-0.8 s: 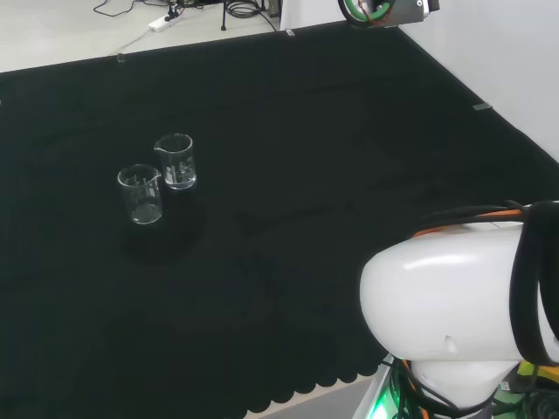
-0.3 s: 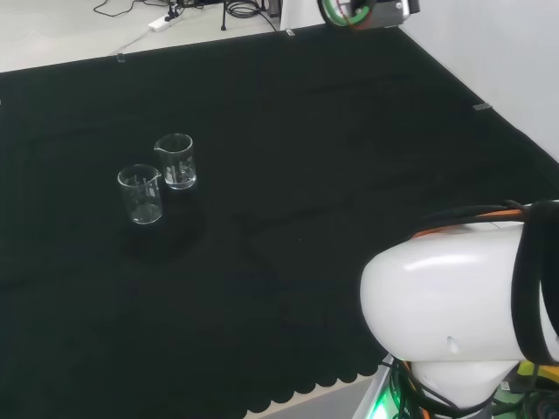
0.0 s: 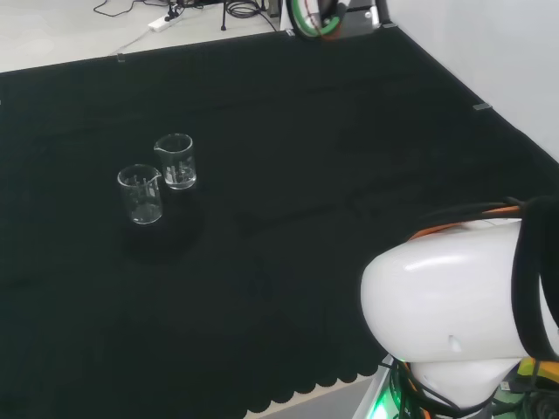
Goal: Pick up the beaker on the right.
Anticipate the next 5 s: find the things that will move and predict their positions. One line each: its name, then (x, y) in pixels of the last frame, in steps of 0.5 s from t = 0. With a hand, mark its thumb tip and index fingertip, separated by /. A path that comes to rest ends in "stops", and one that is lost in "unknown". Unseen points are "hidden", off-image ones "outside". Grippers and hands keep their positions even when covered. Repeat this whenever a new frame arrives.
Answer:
robot hand: outside outside outside outside (238, 76)/(238, 29) (220, 85)/(218, 40) (225, 101)/(222, 60) (228, 117)/(221, 78) (226, 133)/(216, 91) (218, 147)/(206, 102) (206, 157)/(194, 110)

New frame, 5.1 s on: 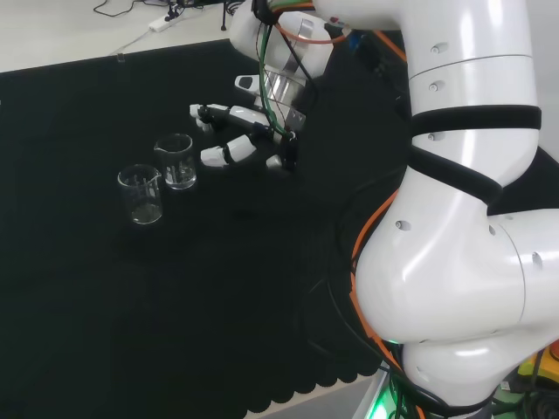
robot hand: (204, 157)/(193, 111) (197, 162)/(187, 117) (185, 166)/(176, 122) (176, 166)/(169, 124) (169, 165)/(162, 127) (169, 167)/(162, 128) (168, 168)/(161, 132) (166, 168)/(160, 134) (164, 170)/(160, 139) (161, 173)/(161, 145) (158, 162)/(158, 132)

